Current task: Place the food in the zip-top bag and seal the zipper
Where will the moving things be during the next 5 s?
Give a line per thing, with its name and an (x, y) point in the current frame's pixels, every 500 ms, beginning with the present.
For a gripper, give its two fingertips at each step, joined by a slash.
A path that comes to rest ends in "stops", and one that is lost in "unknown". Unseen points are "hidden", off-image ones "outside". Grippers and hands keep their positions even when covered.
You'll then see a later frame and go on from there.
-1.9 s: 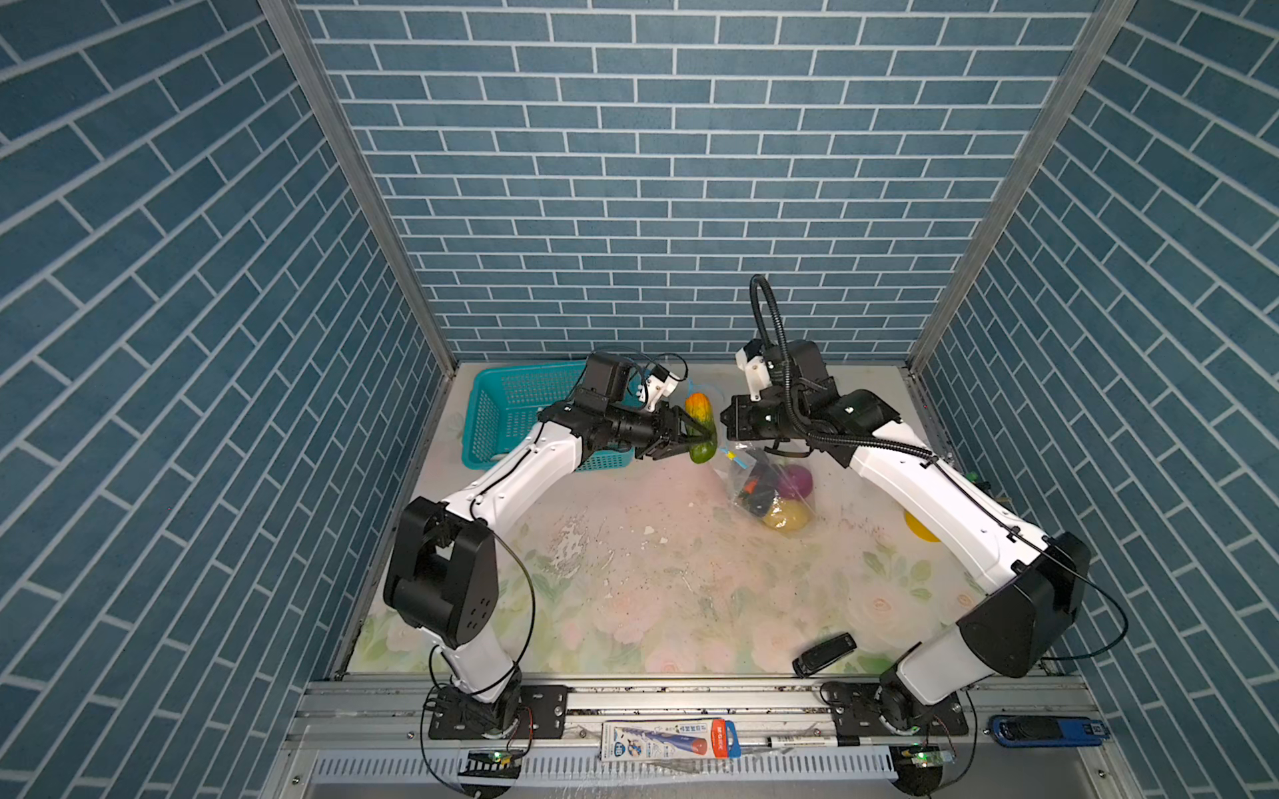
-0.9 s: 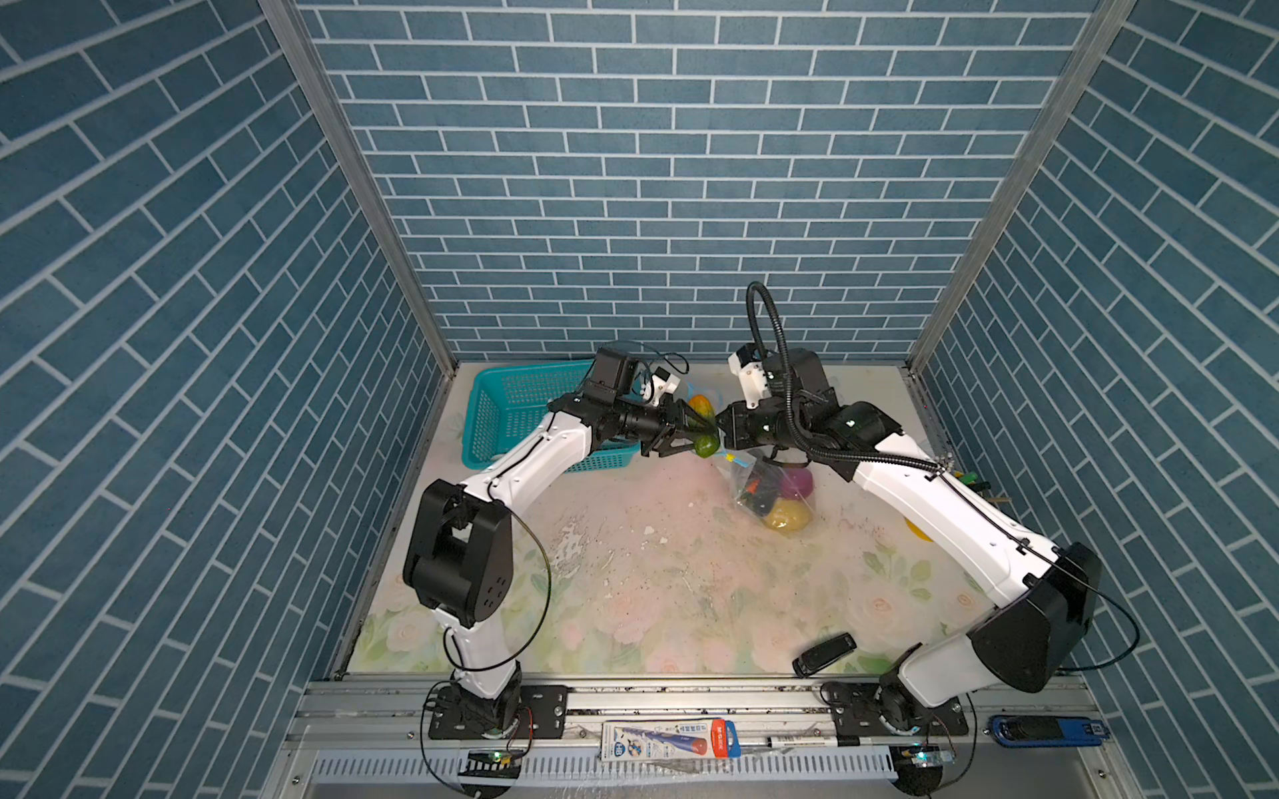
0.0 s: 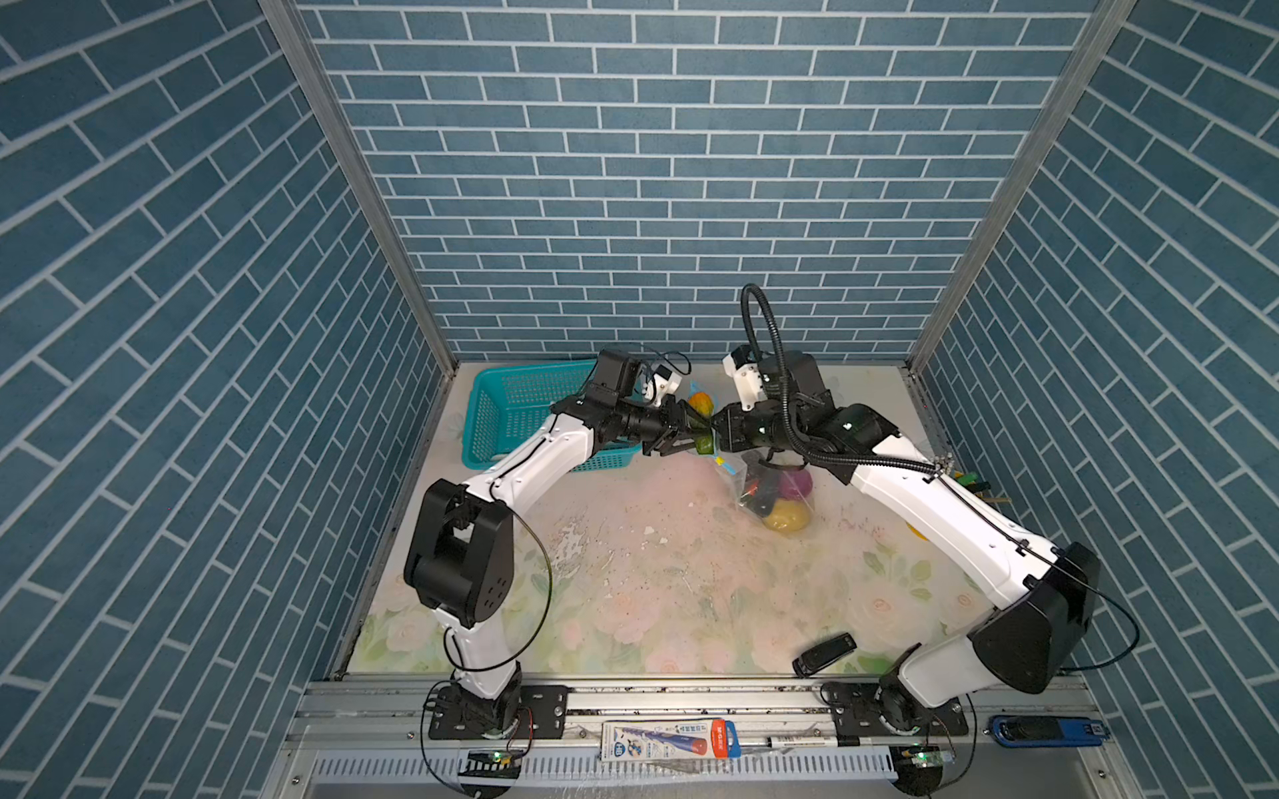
orange and green mango: (701, 423) (701, 427) (709, 443) stops
robot's left gripper: (703, 439)/(713, 430) (701, 447)/(714, 437) (691, 442)/(710, 435) (664, 430)/(689, 427) (590, 422)/(625, 418) (521, 444)/(555, 426) (522, 444)/(553, 424) (521, 451)/(551, 431) (522, 456)/(551, 436) (527, 458)/(555, 438) (528, 441)/(555, 421)

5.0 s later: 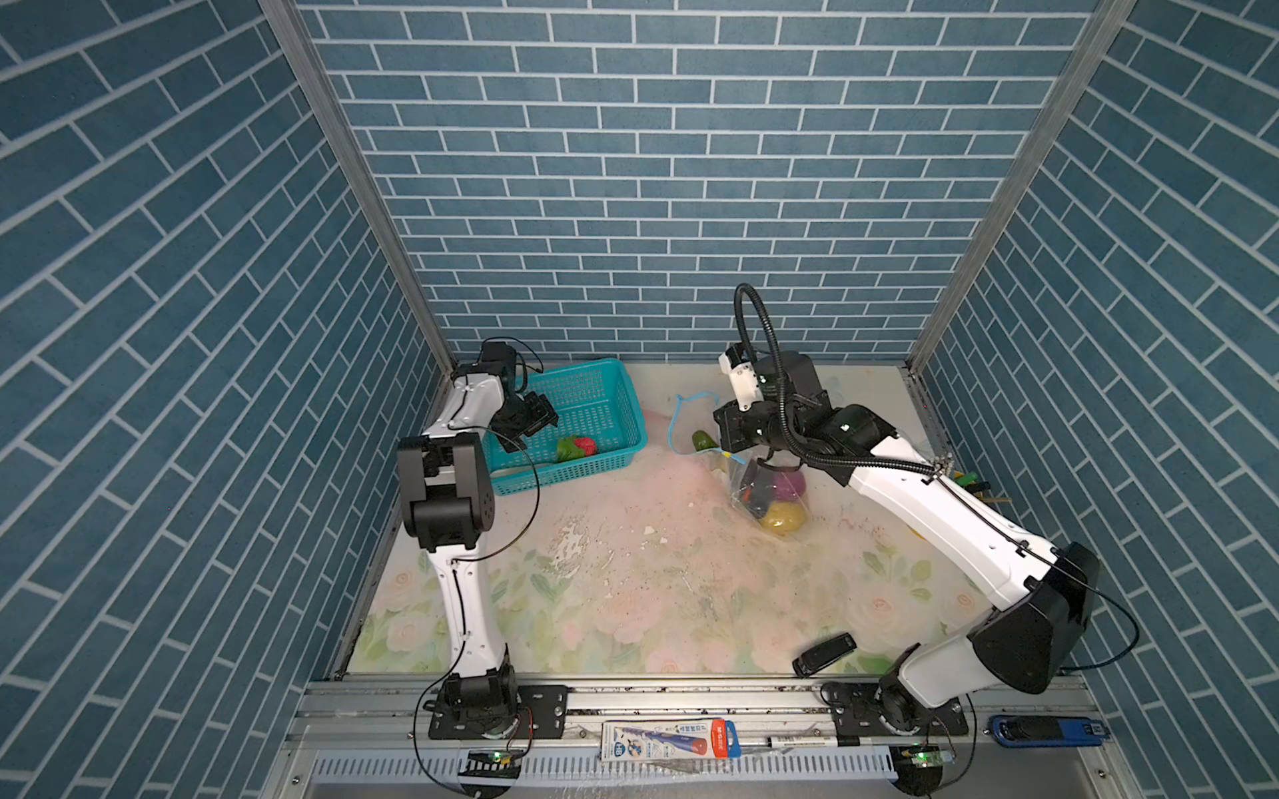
robot's left gripper: (528, 441)/(555, 421) (524, 464)/(550, 443) (526, 469)/(551, 448) (539, 435)/(566, 421) (573, 436)/(602, 426) (577, 448)/(603, 439) (594, 444)/(612, 436) (594, 428)/(608, 421) (584, 406)/(604, 396) (609, 435)/(630, 427) (604, 446)/(627, 437)

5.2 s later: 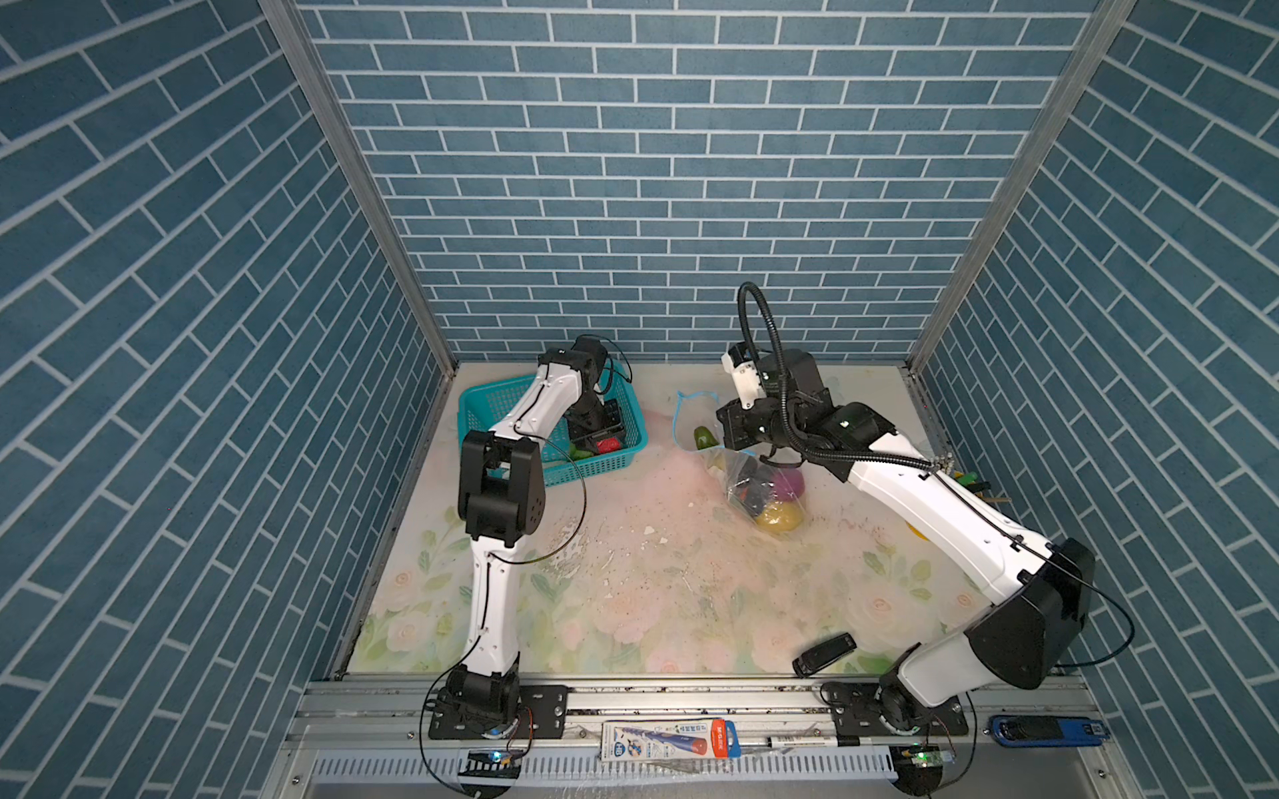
robot's left gripper: (601, 447)/(625, 438) (601, 450)/(626, 441) (606, 443)/(630, 434) (597, 418)/(624, 408) (574, 408)/(613, 404) (582, 425)/(619, 421) (582, 430)/(620, 425) (579, 429)/(616, 423) (580, 433)/(618, 431) (585, 433)/(615, 431) (580, 432)/(608, 429)

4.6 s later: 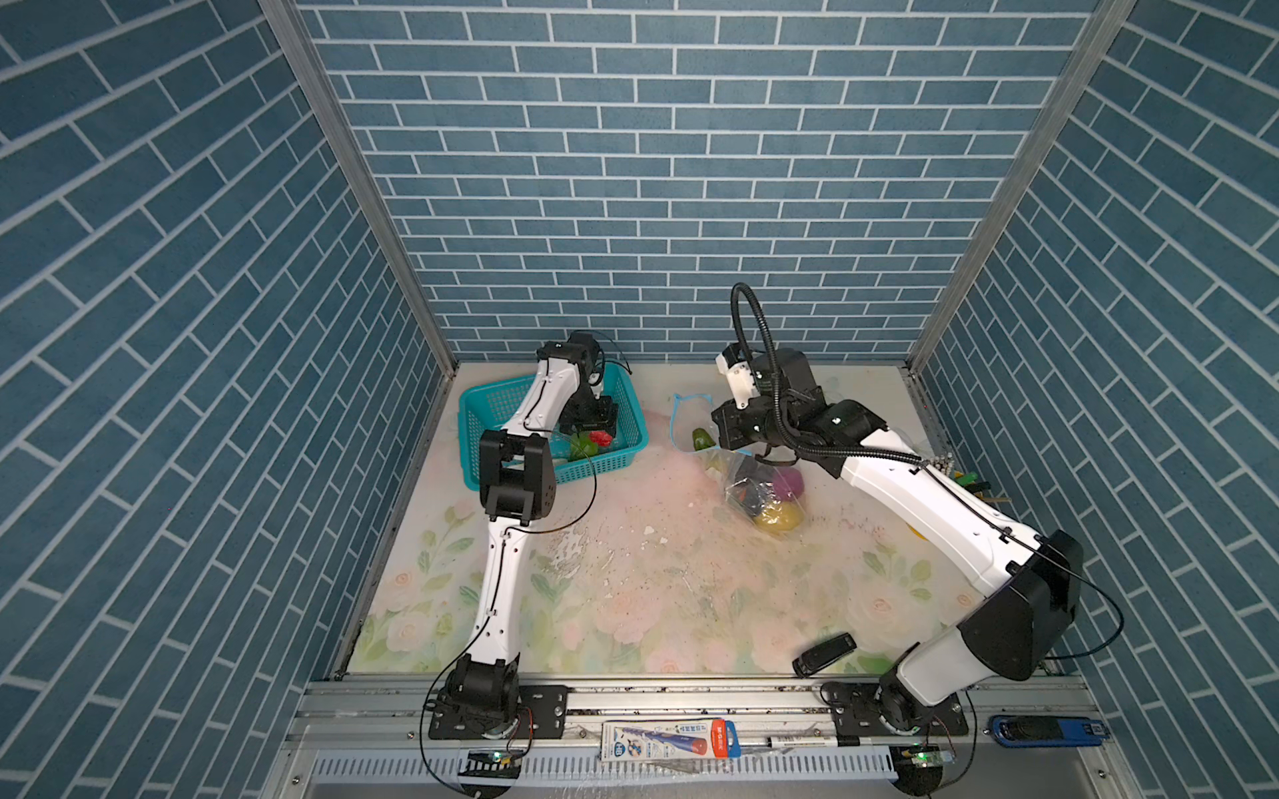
red pepper: (598, 437) (592, 433) (605, 425) (631, 415) (658, 405) (677, 414) (685, 422) (689, 430) stops
robot's left gripper: (585, 433)/(614, 431) (579, 431)/(607, 428) (577, 412)/(606, 407) (591, 410)/(619, 403) (642, 412)/(668, 414) (667, 424)/(691, 434) (682, 425)/(704, 435) (684, 436)/(706, 447) stops

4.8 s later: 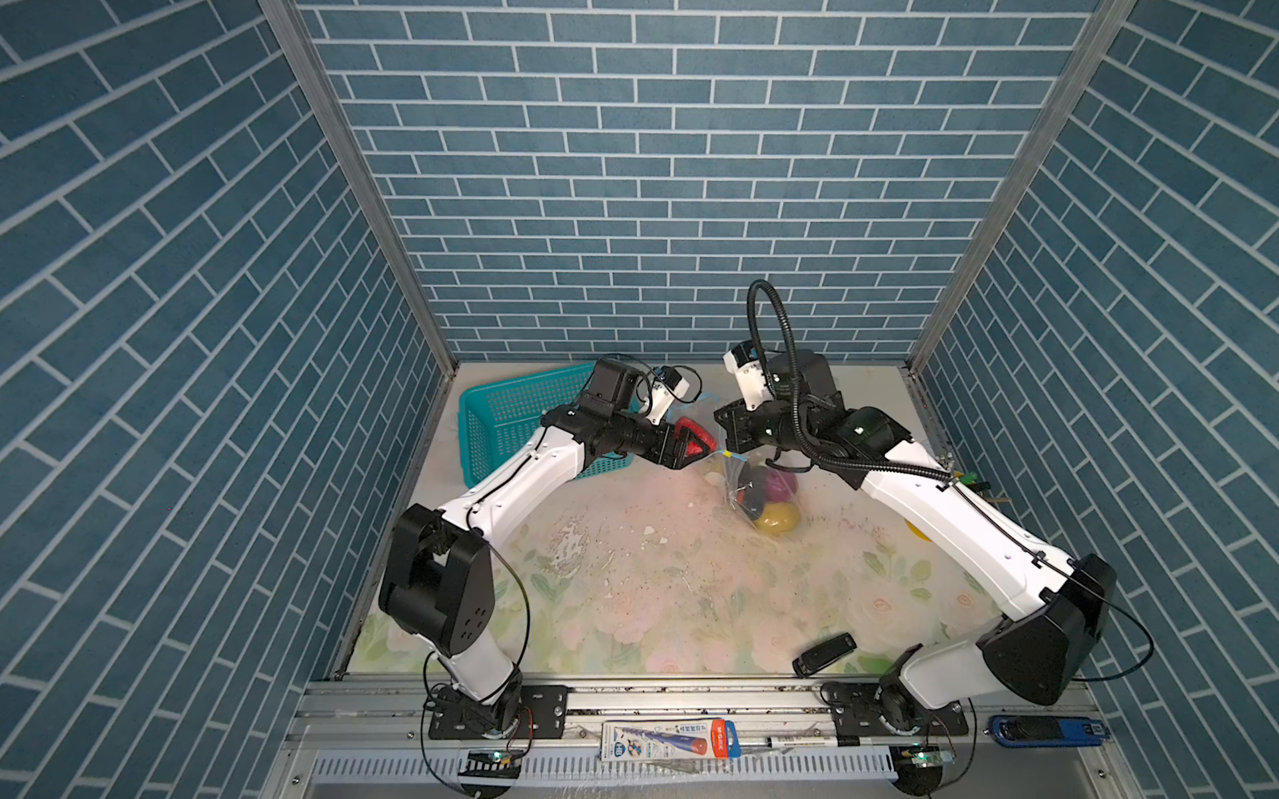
clear zip-top bag: (741, 467) (741, 467) (741, 467) (741, 467) (741, 467) (743, 466) (747, 464) (752, 463) (755, 460) (756, 457) (766, 455)
orange and green mango: (713, 461) (713, 462) (713, 463) (714, 463) (715, 463) (717, 463) (722, 459) (728, 453) (730, 448) (733, 445) (756, 452)
red pepper: (693, 437) (694, 440) (695, 442) (696, 443) (697, 443) (701, 440) (715, 454) (733, 474) (743, 487) stops
robot's left gripper: (679, 438)/(707, 450) (677, 437)/(707, 450) (675, 435)/(707, 447) (657, 425)/(685, 428) (666, 445)/(678, 444) (675, 437)/(678, 436) (698, 419)/(700, 419) (714, 415)/(715, 414) (719, 412)/(719, 411) (742, 396)/(742, 396) (749, 392)/(749, 392)
robot's right gripper: (714, 416)/(715, 416) (714, 416)/(715, 416) (715, 417)/(716, 417) (721, 414)/(722, 414) (723, 412)/(724, 412) (726, 413)/(727, 412) (743, 408)/(744, 408) (767, 428)/(781, 425) (772, 416)/(774, 416) (791, 421)/(792, 421) (804, 408)/(833, 403)

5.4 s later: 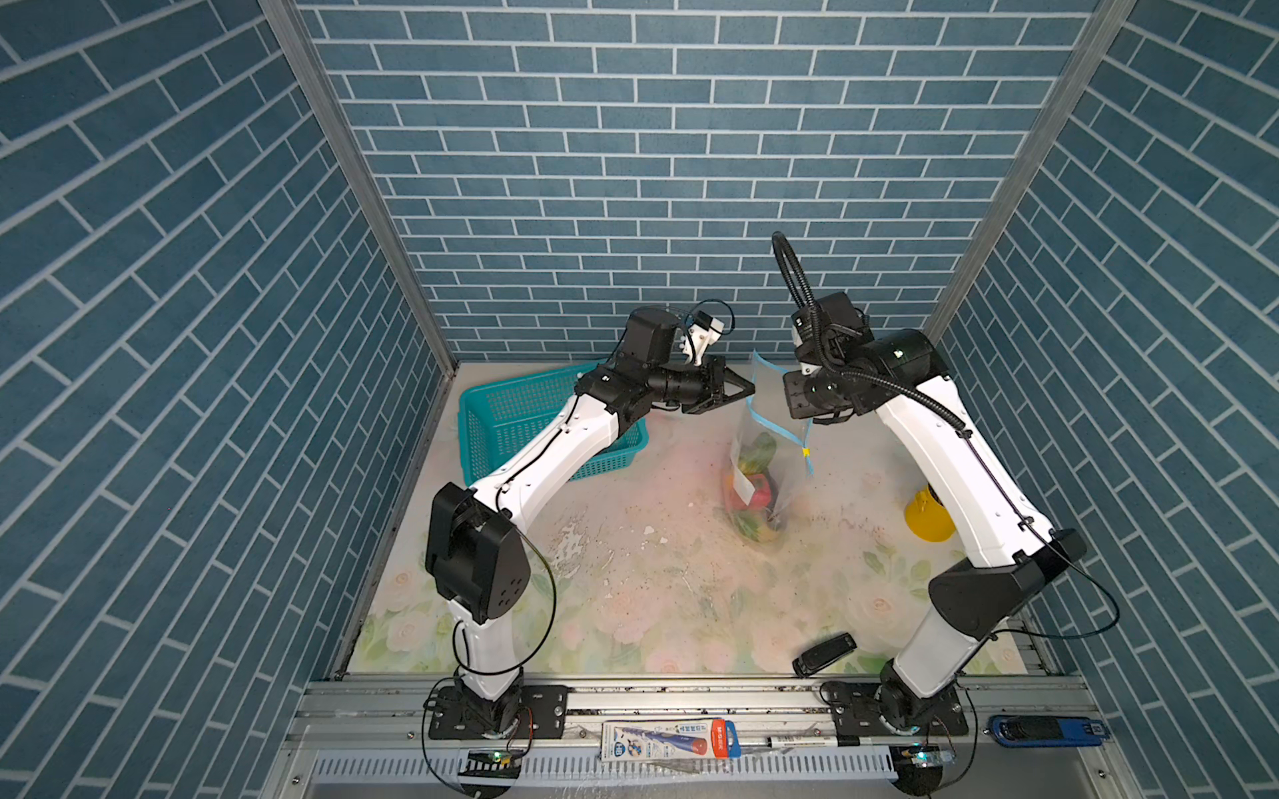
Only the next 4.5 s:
clear zip-top bag: (767, 451) (785, 451) (798, 454) (793, 467) stops
orange and green mango: (757, 453) (776, 460) (789, 466) (778, 471) (767, 470) stops
red pepper: (755, 491) (776, 495) (793, 499) (788, 508) stops
yellow potato: (763, 525) (786, 525) (805, 527) (814, 534) stops
dark eggplant: (773, 511) (799, 511) (819, 512) (816, 516) stops
robot's left gripper: (751, 390)/(751, 390) (752, 390)/(752, 390) (774, 397)/(776, 395) (682, 387)/(705, 381) (579, 407)/(604, 414) (552, 433)/(578, 442) (540, 441)/(565, 451) (538, 447)/(563, 457) (538, 451)/(564, 464) (537, 437)/(564, 449)
robot's right gripper: (800, 398)/(812, 395) (805, 395)/(806, 394) (819, 392)/(821, 392) (787, 402)/(789, 402) (771, 415)/(772, 415) stops

